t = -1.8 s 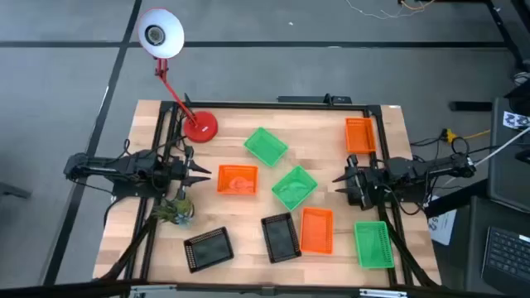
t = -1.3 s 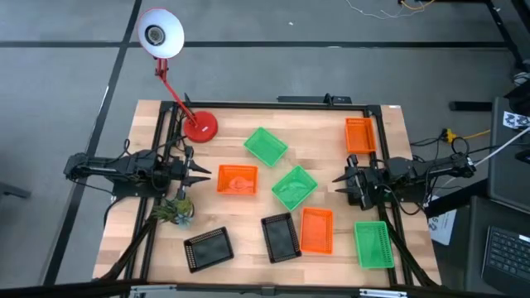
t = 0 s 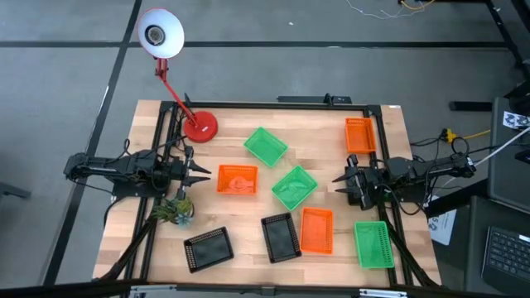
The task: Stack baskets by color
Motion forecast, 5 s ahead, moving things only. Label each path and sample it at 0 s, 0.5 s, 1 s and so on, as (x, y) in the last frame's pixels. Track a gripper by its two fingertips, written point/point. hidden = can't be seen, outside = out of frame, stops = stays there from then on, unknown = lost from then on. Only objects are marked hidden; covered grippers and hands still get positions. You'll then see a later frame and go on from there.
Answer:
robot's left gripper: (211, 173)/(210, 178) (211, 173)/(210, 178) (211, 173)/(210, 178) (209, 170)/(208, 174) (214, 165)/(213, 170) stops
robot's right gripper: (335, 191)/(332, 182) (335, 191)/(332, 182) (335, 191)/(332, 182) (335, 191)/(332, 182) (335, 191)/(332, 182) (335, 191)/(332, 182) (335, 190)/(333, 182) (337, 194)/(334, 186) (365, 182)/(360, 173) (352, 165)/(349, 156) (316, 166)/(318, 158)

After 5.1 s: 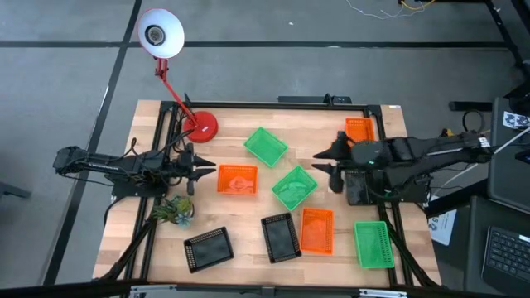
orange plastic basket: (316, 230) (316, 230) (316, 230) (316, 230) (317, 230) (318, 231) (319, 231) (319, 230) (322, 226) (330, 217) (325, 189)
robot's right gripper: (311, 165)/(313, 157) (312, 177)/(315, 171) (323, 205)/(324, 198) (318, 216)/(319, 209) (320, 244)/(320, 236) (318, 255)/(318, 247) (314, 251)/(315, 243) (313, 252)/(315, 244) (315, 251)/(318, 243) (324, 240)/(324, 240) (323, 209)/(323, 209)

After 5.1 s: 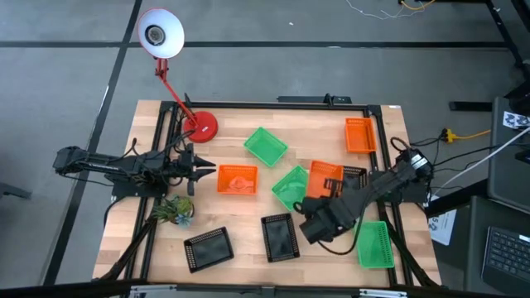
orange plastic basket: (324, 183) (313, 151) (328, 130) (359, 121) (364, 128) (361, 130) (360, 133) stops
robot's right gripper: (324, 205)/(324, 205) (316, 172)/(316, 172) (324, 143)/(324, 143) (364, 141)/(364, 141) (365, 144)/(365, 144) (365, 145)/(365, 142) (365, 145)/(365, 140) (335, 170)/(336, 165) (336, 186)/(336, 181) (347, 187)/(347, 182) (332, 189)/(332, 183)

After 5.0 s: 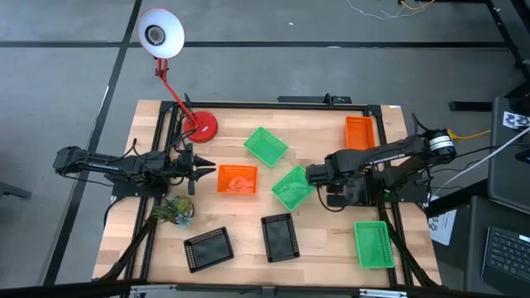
green plastic basket: (294, 188) (294, 188) (294, 188) (302, 189) (304, 190) (305, 190) (305, 190) (310, 193) (321, 185) (346, 213) (374, 242)
robot's right gripper: (332, 189)/(332, 183) (303, 198)/(302, 192) (305, 201)/(303, 195) (325, 188)/(323, 182) (317, 176)/(317, 170) (308, 173)/(309, 168) (307, 173)/(308, 168) (314, 180)/(315, 177) (326, 166)/(326, 166) (347, 190)/(347, 190) (376, 217)/(376, 217)

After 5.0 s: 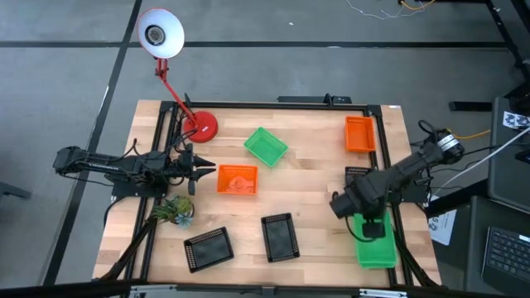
orange plastic basket: (238, 180) (238, 180) (238, 180) (238, 180) (238, 180) (238, 180) (281, 183) stops
black plastic basket: (209, 249) (209, 249) (209, 249) (209, 249) (209, 249) (209, 249) (209, 249) (209, 249) (209, 249) (215, 247) (248, 239)
black plastic basket: (280, 238) (280, 238) (280, 238) (280, 238) (280, 238) (280, 238) (280, 238) (280, 238) (280, 238) (281, 237) (293, 236)
robot's left gripper: (216, 165)/(216, 169) (216, 165)/(216, 169) (216, 165)/(216, 169) (216, 165)/(216, 169) (215, 165)/(215, 168) (201, 175)/(201, 175) (243, 177)/(243, 177) (212, 218)/(212, 218) (173, 256)/(173, 256) (196, 249)/(196, 249) (208, 242)/(208, 242)
robot's right gripper: (376, 217)/(376, 217) (373, 223)/(373, 223) (375, 227)/(375, 223) (365, 233)/(364, 227) (299, 198)/(300, 192) (305, 191)/(307, 186) (305, 192)/(307, 186) (305, 191)/(307, 186) (303, 187)/(305, 182) (297, 189)/(299, 184) (299, 196)/(301, 191)

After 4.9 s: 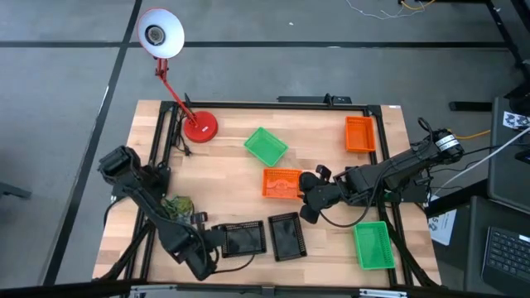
black plastic basket: (243, 239) (270, 236) (286, 234) stops
black plastic basket: (287, 237) (316, 235) (334, 233) stops
green plastic basket: (266, 147) (266, 147) (266, 147) (266, 147) (290, 152) (304, 156) stops
robot's left gripper: (214, 242)/(214, 242) (246, 232)/(246, 232) (228, 192)/(228, 192) (235, 125)/(235, 125) (265, 145)/(265, 145) (249, 157)/(249, 157) (228, 163)/(228, 163) (221, 166)/(221, 166) (214, 168)/(214, 168) stops
robot's right gripper: (298, 196)/(300, 191) (299, 196)/(301, 191) (305, 197)/(307, 192) (307, 191)/(309, 186) (308, 192)/(310, 187) (308, 192)/(310, 187) (308, 192)/(310, 187) (308, 188)/(310, 183) (296, 161)/(298, 156) (305, 166)/(306, 161) (310, 173)/(310, 168)

